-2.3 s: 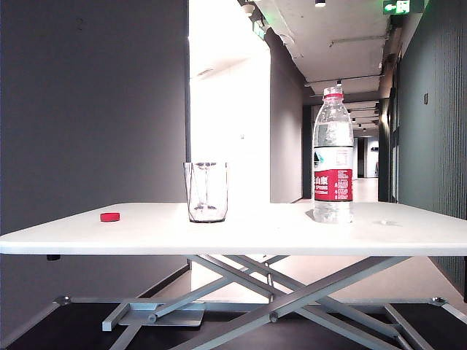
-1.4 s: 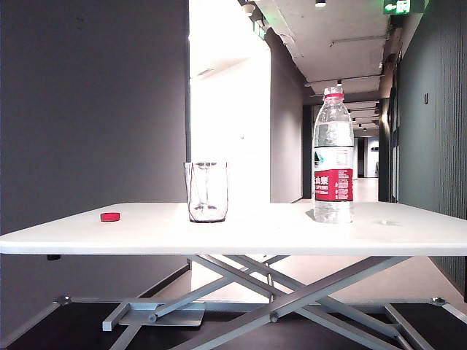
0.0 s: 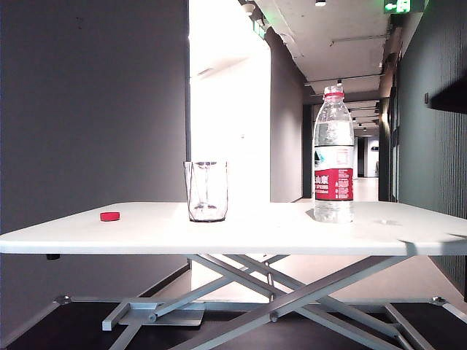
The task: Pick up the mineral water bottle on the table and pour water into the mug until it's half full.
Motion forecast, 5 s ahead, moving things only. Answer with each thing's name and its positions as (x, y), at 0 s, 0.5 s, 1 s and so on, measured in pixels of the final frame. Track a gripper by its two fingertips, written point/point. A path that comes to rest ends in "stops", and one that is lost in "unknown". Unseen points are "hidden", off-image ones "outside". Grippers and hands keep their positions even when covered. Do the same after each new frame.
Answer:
clear water bottle with red label: (333, 157) (333, 157) (333, 157) (333, 157) (333, 157) (333, 157) (333, 157) (332, 157) (328, 143) (310, 129) (279, 148)
robot's right gripper: (437, 101)/outside (375, 116)/(413, 120) (349, 152)/(379, 155) (326, 174)/(351, 176) (313, 173)/(338, 173) (312, 174)/(337, 174) (313, 172)/(332, 172) (317, 172)/(327, 172) (313, 168)/(322, 170) (296, 136)/(306, 139) (268, 165)/(280, 161)

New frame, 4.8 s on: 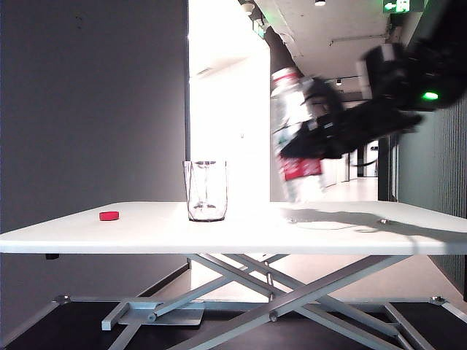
clear water bottle with red label: (295, 137) (276, 152) (277, 156) (284, 156) (290, 147) (296, 147) (298, 141) (298, 137) (293, 138) (280, 144) (301, 128)
robot's right gripper: (283, 153)/(294, 153) (264, 171)/(276, 164) (279, 174)/(288, 162) (287, 175)/(291, 160) (295, 163)/(298, 147) (304, 162)/(304, 145) (307, 149)/(306, 133) (308, 149)/(307, 132) (304, 149)/(304, 132) (270, 163)/(283, 155) (274, 147)/(287, 146)

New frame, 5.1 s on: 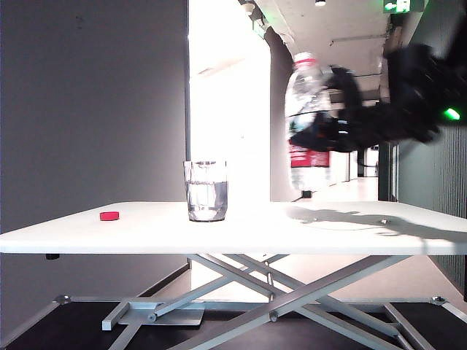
clear water bottle with red label: (308, 123) (315, 153) (310, 155) stops
robot's right gripper: (288, 142)/(300, 142) (296, 170)/(305, 171) (288, 167)/(310, 167) (294, 163)/(311, 166) (340, 130)/(359, 135) (411, 85)/(412, 85) outside outside outside outside outside

